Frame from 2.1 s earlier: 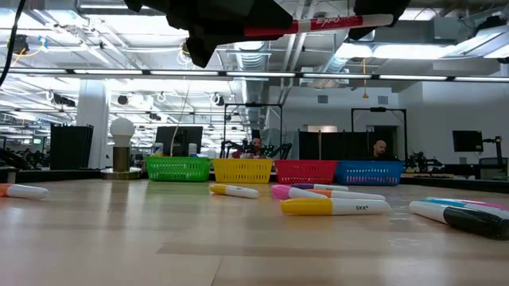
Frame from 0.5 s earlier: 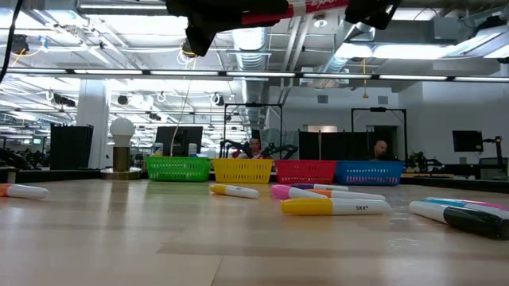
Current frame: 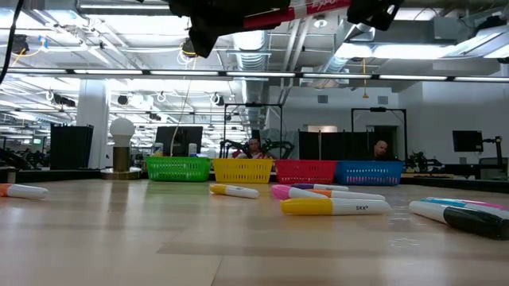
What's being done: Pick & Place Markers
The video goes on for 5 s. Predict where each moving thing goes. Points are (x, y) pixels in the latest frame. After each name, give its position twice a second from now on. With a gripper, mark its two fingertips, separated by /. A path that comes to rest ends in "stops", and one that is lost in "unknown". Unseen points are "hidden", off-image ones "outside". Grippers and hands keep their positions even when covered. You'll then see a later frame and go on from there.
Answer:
red Expo marker: (309, 10) (304, 43) (302, 99) (309, 121) (309, 145) (315, 145) hidden hidden hidden hidden hidden
robot's left gripper: (281, 19)/(285, 3) outside outside outside outside outside outside outside (60, 100)/(31, 80) (56, 144)/(25, 139) (31, 200)/outside
robot's right gripper: (355, 17)/(354, 20) (339, 48)/(339, 50) (319, 103)/(320, 103) (317, 123)/(318, 123) (317, 145)/(318, 146) (308, 142)/(311, 142) (310, 134)/(314, 135) (326, 102)/(327, 106) (358, 96)/(360, 100) (367, 87)/(368, 91) (362, 88)/(363, 91)

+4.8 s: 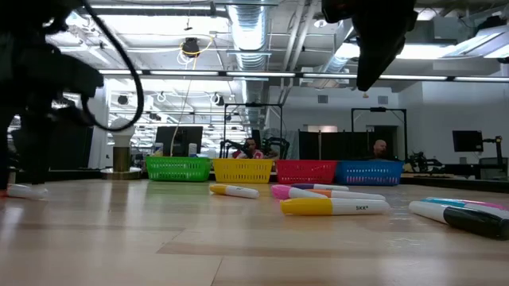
white marker with orange cap: (16, 191) (26, 192) (51, 183) (137, 136) (201, 106) (227, 112) (235, 127) (234, 129) hidden hidden hidden
robot's left gripper: (36, 185)/(0, 187) (27, 200)/outside (47, 194)/(40, 195) (127, 161)/(124, 161) (210, 89)/(212, 88) (238, 110)/(240, 109) (236, 127)/(238, 126) (236, 127)/(238, 126) (234, 128)/(240, 126) (237, 96)/(241, 91) (207, 59)/(207, 49)
robot's right gripper: (362, 87)/(363, 91) (362, 88)/(363, 91) (360, 88)/(362, 91) (335, 81)/(343, 84) (334, 91)/(337, 90) (327, 106)/(329, 105) (329, 130)/(332, 128) (319, 128)/(321, 127) (317, 128)/(320, 126) (330, 141)/(331, 141) (313, 140)/(314, 142)

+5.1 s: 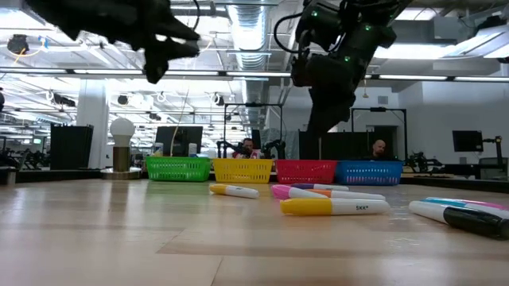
white marker with purple cap: (319, 188) (319, 188) (319, 188) (319, 188) (277, 135) (244, 88) (238, 73) (228, 65) (214, 27) (205, 9) (202, 5)
robot's left gripper: (199, 53)/(198, 40) (174, 28)/(171, 10) (178, 28)/(176, 11) (179, 31)/(177, 14) (179, 31)/(177, 14) (179, 32)/(177, 15) (182, 39)/(182, 24) (184, 47)/(186, 35) (198, 37)/(198, 27) (199, 25)/(200, 13) (206, 23)/(202, 9)
robot's right gripper: (308, 141)/(309, 142) (295, 148)/(296, 148) (298, 155)/(302, 156) (310, 207)/(315, 204) (278, 163)/(279, 164) (224, 62)/(225, 64) (238, 81)/(239, 82) (229, 95)/(230, 96) (207, 13)/(207, 16) outside outside

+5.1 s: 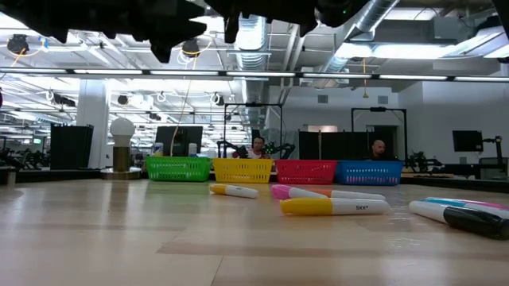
white marker with purple cap: (202, 5) (200, 3) (201, 7) (203, 20) (207, 52) (227, 98) (236, 131) (233, 157) (230, 183) stops
robot's left gripper: (207, 26)/(202, 12) (210, 9)/outside (209, 4)/(209, 1) (211, 19)/(211, 16) (208, 56)/(209, 55) (239, 115)/(241, 114) (240, 136)/(242, 135) (240, 136)/(243, 135) (240, 136)/(245, 134) (238, 152)/(236, 155) (232, 176)/(229, 180)
robot's right gripper: outside outside outside outside/(191, 2) (220, 24)/(218, 42) (257, 69)/(260, 80) (279, 96)/(282, 104) stops

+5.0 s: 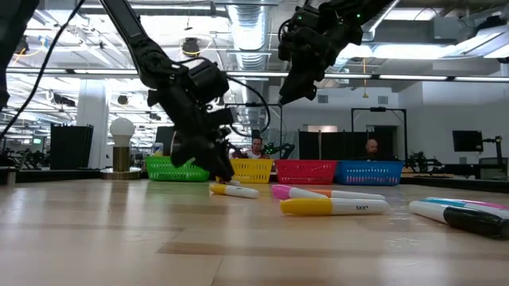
white marker with purple cap: (230, 183) (230, 183) (227, 182) (226, 183) (225, 183) (225, 184) (231, 155) (237, 118) hidden hidden hidden
robot's left gripper: (232, 176)/(229, 180) (233, 183)/(229, 187) (223, 192)/(219, 195) (222, 193)/(217, 197) (229, 189)/(224, 193) (228, 198)/(225, 200) (230, 180)/(229, 181) (241, 124)/(242, 125) (244, 115)/(245, 115) (243, 114)/(246, 114) (246, 111)/(250, 112)

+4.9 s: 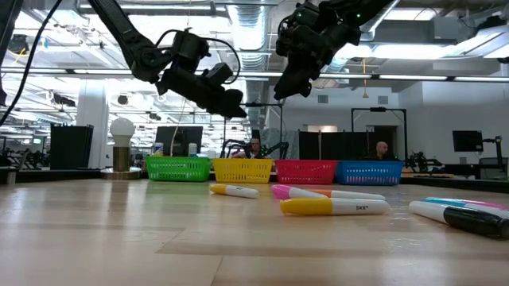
white marker with yellow cap: (234, 191) (234, 191) (234, 191) (234, 191) (234, 191) (234, 191) (234, 191) (233, 190) (239, 186) (242, 177) (241, 160)
robot's left gripper: (242, 113)/(246, 115) (252, 118)/(254, 119) (234, 92)/(229, 88) (220, 112)/(211, 110) (232, 154)/(224, 154) (232, 157)/(223, 159) (233, 157)/(223, 159) (228, 194)/(217, 196) (225, 204)/(214, 207) (220, 206)/(212, 208) (218, 202)/(215, 203)
robot's right gripper: (275, 91)/(275, 97) (284, 93)/(283, 101) (306, 100)/(308, 110) (310, 101)/(315, 110) (318, 94)/(322, 104) (319, 93)/(322, 104) (318, 92)/(321, 103) (313, 90)/(316, 101) stops

